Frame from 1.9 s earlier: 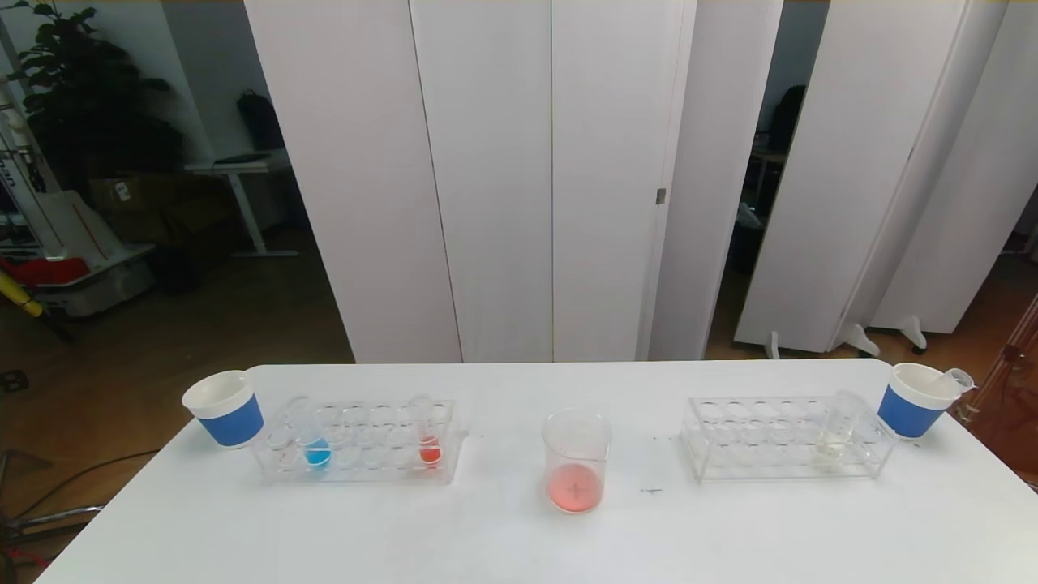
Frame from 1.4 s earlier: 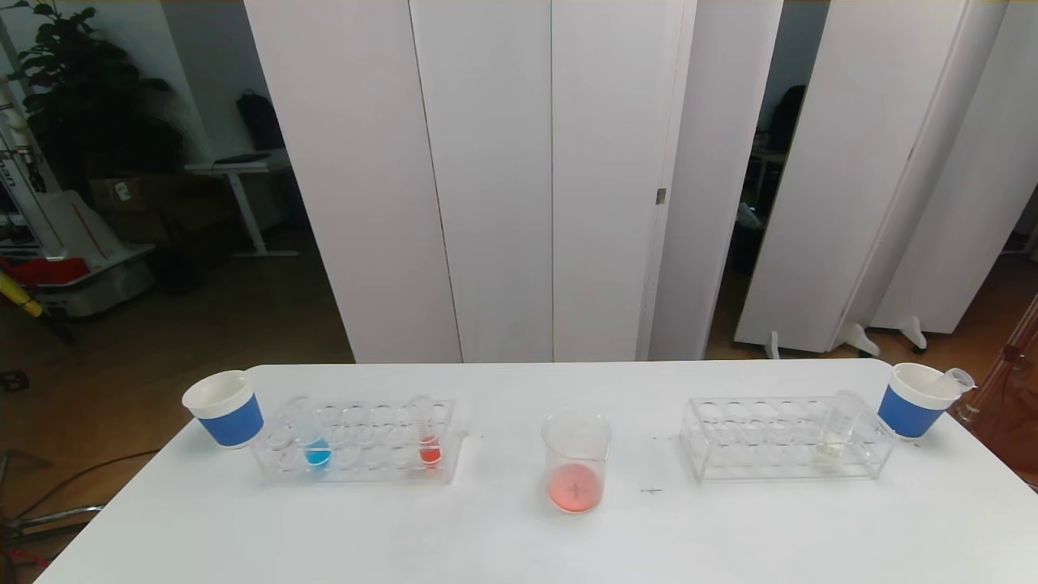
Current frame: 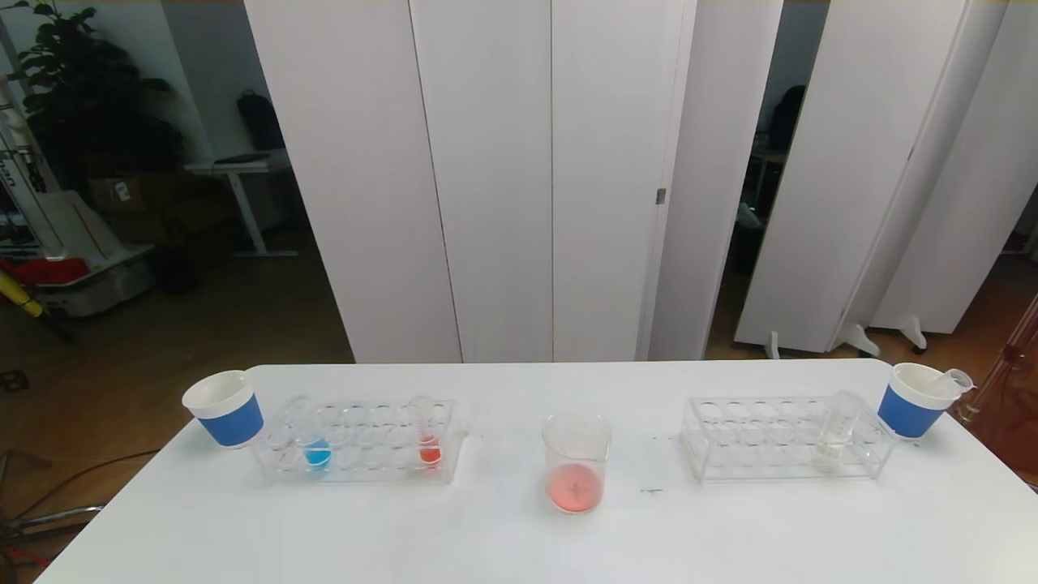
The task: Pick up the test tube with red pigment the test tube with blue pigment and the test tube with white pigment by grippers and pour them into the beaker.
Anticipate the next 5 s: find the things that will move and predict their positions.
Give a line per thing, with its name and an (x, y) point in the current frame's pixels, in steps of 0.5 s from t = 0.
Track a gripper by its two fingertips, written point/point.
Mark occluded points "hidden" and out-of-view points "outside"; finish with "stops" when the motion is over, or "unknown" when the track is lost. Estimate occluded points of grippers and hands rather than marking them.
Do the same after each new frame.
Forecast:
left gripper: outside outside outside outside (159, 361)/(272, 366) (212, 391)/(309, 394) (233, 397)/(326, 399) (241, 398)/(332, 400) (250, 400)/(338, 400) (252, 401)/(338, 399) (243, 401)/(330, 399)

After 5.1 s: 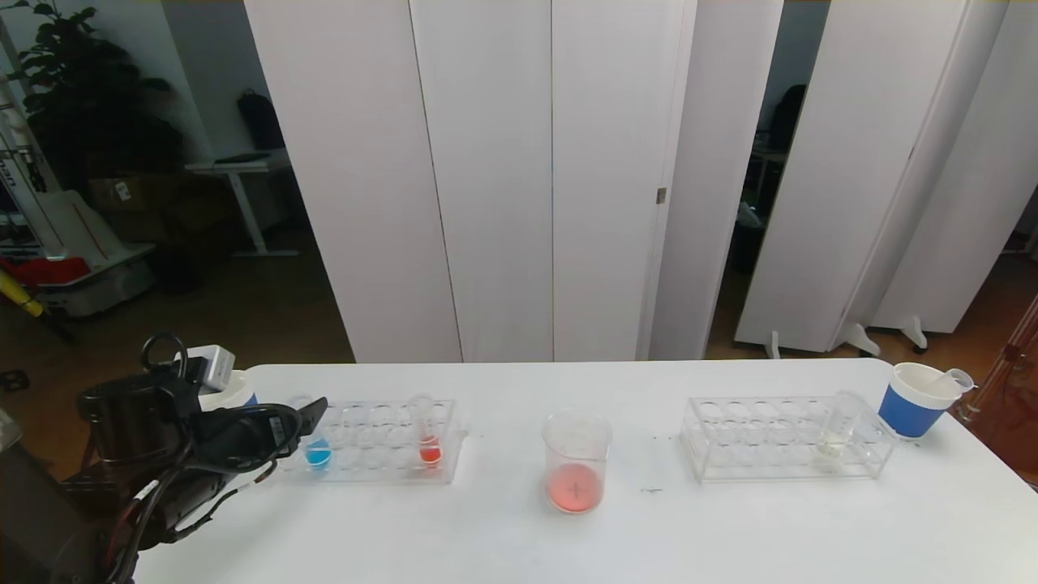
test tube with blue pigment: (310, 435) (310, 435) (310, 435) (307, 433) (308, 432) (307, 430) (306, 427) (304, 424) (297, 408) (286, 391) (272, 369)
left gripper: (240, 401)/(328, 399) (249, 406)/(333, 404) (259, 407)/(337, 407) (292, 410)/(328, 410) (305, 408)/(329, 407) (307, 405)/(330, 403) (306, 401)/(329, 399) (304, 397)/(327, 395) (296, 384)/(318, 381) (286, 367)/(311, 365) (271, 344)/(299, 343)

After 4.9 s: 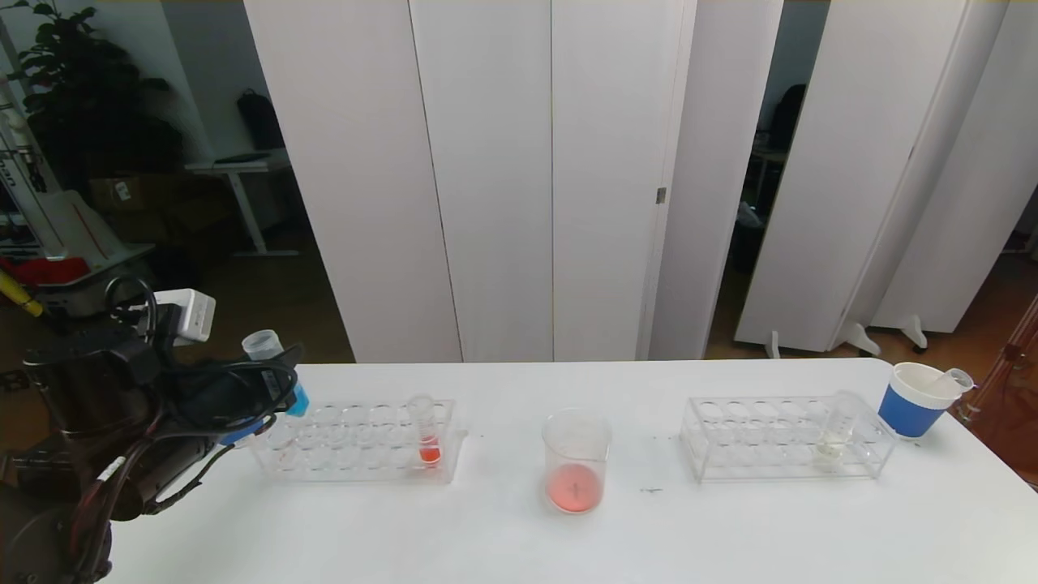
test tube with blue pigment: (277, 373) (259, 356) (284, 326) (358, 336) (443, 342) (493, 354) (543, 365) (567, 371) (564, 365) (560, 356) (554, 344)
left gripper: (276, 349)/(303, 347) (262, 330)/(289, 329) (292, 298)/(321, 297) (366, 307)/(396, 312) (448, 311)/(478, 324) (504, 324)/(530, 346) (560, 337)/(582, 367) (587, 343)/(604, 377) (584, 338)/(598, 371) (581, 330)/(593, 361) (576, 320)/(586, 350)

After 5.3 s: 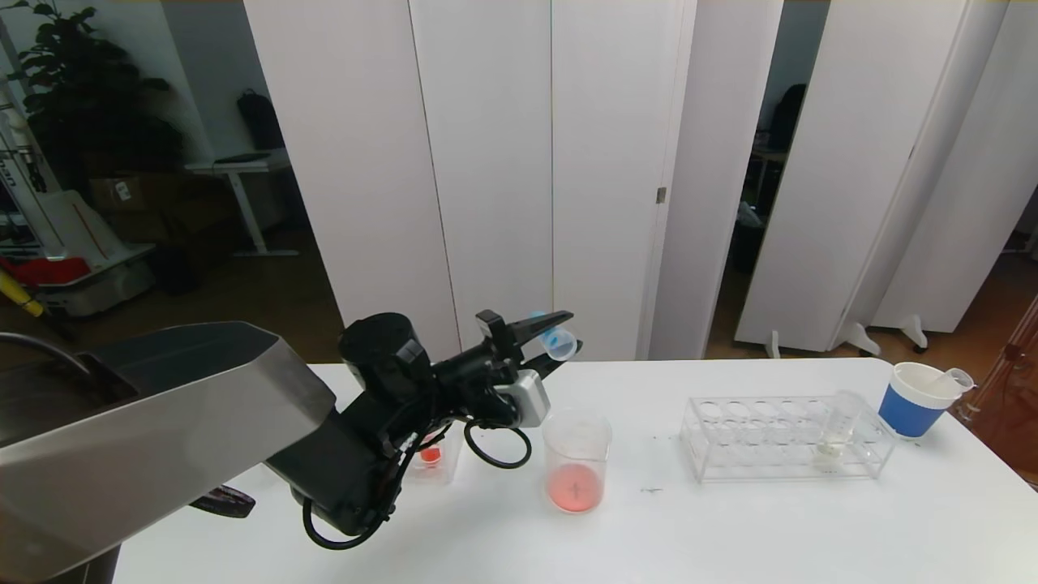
test tube with blue pigment: (551, 337) (543, 327) (543, 324) (549, 326) (554, 327) (558, 327) (561, 325) (563, 323) (565, 321) (566, 318) (563, 313)
left gripper: (573, 315)/(582, 344) (564, 305)/(572, 334) (564, 303)/(571, 331) (570, 306)/(576, 333) (576, 308)/(581, 334) (581, 309)/(586, 335) (584, 308)/(588, 333) (587, 306)/(591, 332) (589, 304)/(592, 330) stops

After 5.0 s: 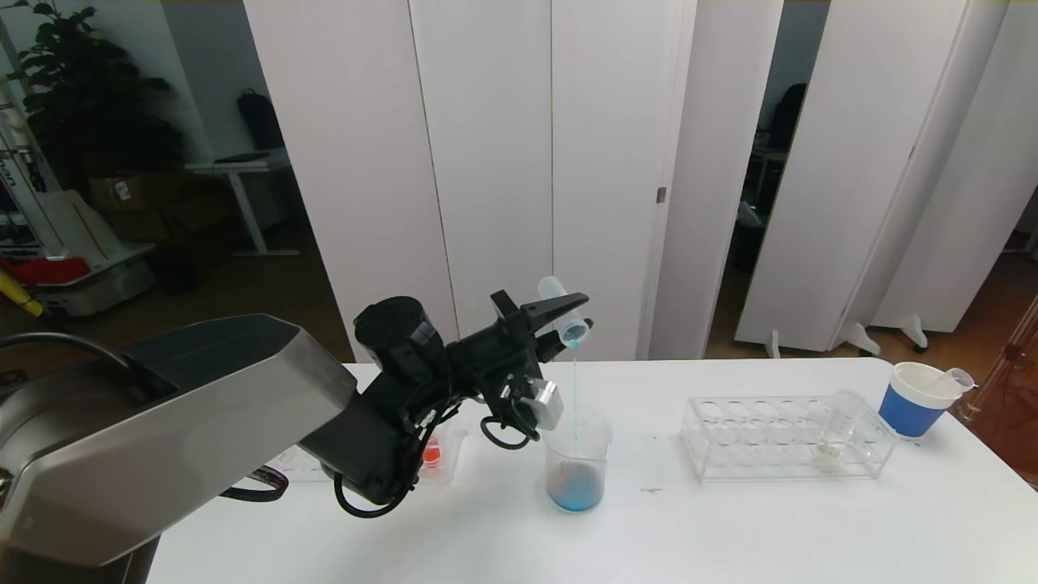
test tube with blue pigment: (563, 313) (563, 309) (557, 306) (550, 303) (524, 298) (480, 293) (427, 273) (335, 243) (219, 213) (119, 210) (152, 264)
left gripper: (589, 297)/(592, 323) (589, 292)/(592, 318) (579, 285)/(586, 314) (569, 278)/(580, 309) (538, 275)/(556, 302) (489, 268)/(513, 283) (431, 243)/(458, 247) (338, 218)/(368, 219) (224, 195)/(256, 195) (127, 196)/(160, 195) (152, 242)/(182, 240)

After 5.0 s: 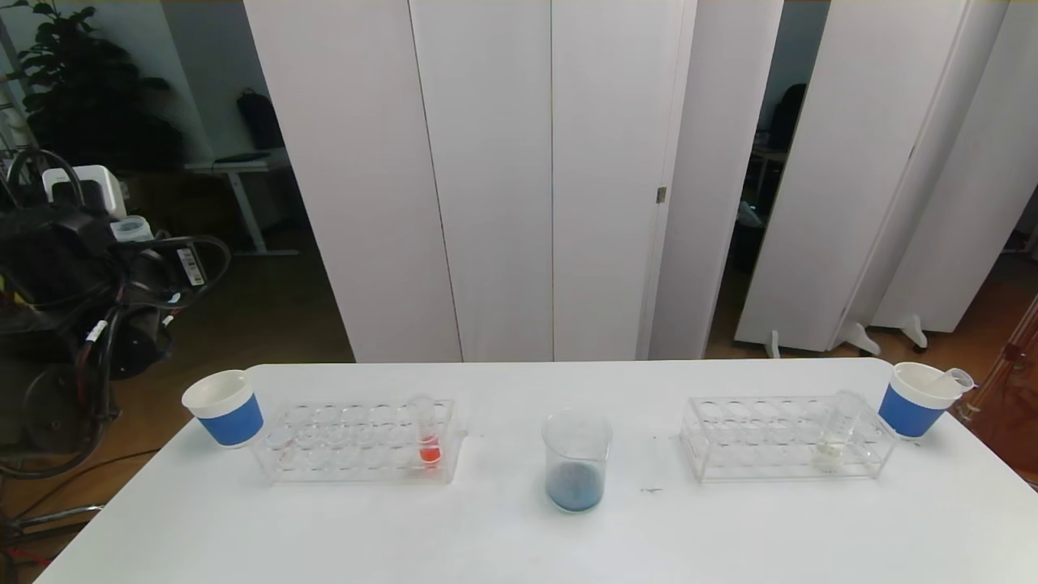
test tube with blue pigment: (152, 264) (195, 326) (210, 359) (221, 380) (223, 385) (233, 394) stops
left gripper: (152, 242)/(182, 240) (190, 299)/(215, 298) (204, 331)/(229, 329) (214, 350)/(238, 349) (209, 355)/(249, 353) (185, 351)/(262, 350) (155, 335)/(252, 334) (105, 339)/(219, 337) (33, 369)/(173, 366) outside outside

